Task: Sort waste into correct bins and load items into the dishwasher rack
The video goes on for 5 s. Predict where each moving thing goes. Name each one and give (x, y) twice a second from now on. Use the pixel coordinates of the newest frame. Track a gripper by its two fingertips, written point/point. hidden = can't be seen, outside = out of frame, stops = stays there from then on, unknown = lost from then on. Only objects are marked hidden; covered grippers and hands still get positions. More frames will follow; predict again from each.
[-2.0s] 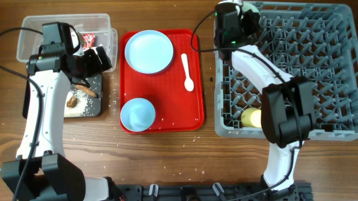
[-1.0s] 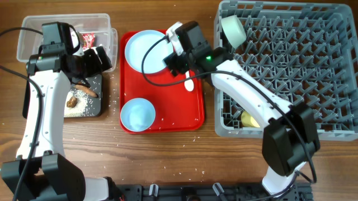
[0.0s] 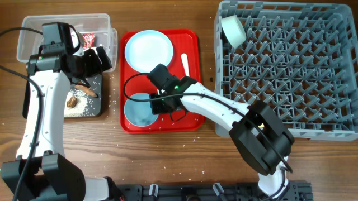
light blue bowl: (141, 109) (207, 68) (264, 49) (251, 54) (247, 58) (234, 74) (233, 78) stops
light blue plate: (149, 51) (149, 51) (149, 51) (149, 51) (149, 51) (149, 51) (149, 51) (151, 54) (154, 65) (174, 71) (226, 59)
robot's right gripper: (158, 108)/(158, 108) (258, 53)/(258, 53) (272, 47)/(273, 47) (262, 46)/(262, 46) (250, 54)/(251, 53) (218, 68)/(235, 49) (151, 44)/(177, 40) (163, 60)/(175, 63) (174, 75)/(174, 75) (216, 40)/(217, 40) (311, 21)/(311, 21)

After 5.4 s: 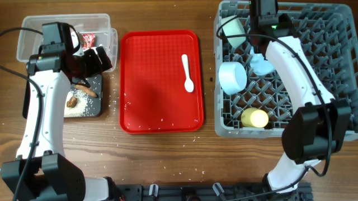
white plastic spoon: (187, 73) (187, 73) (187, 73) (187, 76) (197, 66) (241, 80) (263, 101) (262, 106) stops
robot's right gripper: (286, 30)/(288, 28) (243, 30)/(275, 19) (171, 67)/(184, 65) (187, 80)/(191, 80) (189, 72)/(190, 72) (263, 77)/(263, 77) (260, 80)/(267, 98) (254, 93)/(288, 103) (260, 86)/(295, 91) (257, 91)/(289, 89) (252, 103)/(282, 100)

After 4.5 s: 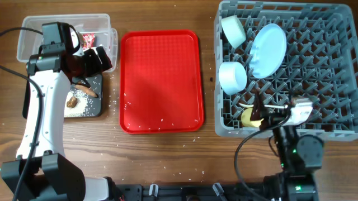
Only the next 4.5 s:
robot's left gripper: (84, 73)/(110, 61) (84, 73)/(110, 61) (84, 73)/(110, 61) (97, 63)/(128, 57) (84, 97)/(115, 94) (84, 102)/(114, 101) (91, 108)/(119, 105) stops
robot's right gripper: (257, 91)/(289, 89) (252, 103)/(282, 100) stops

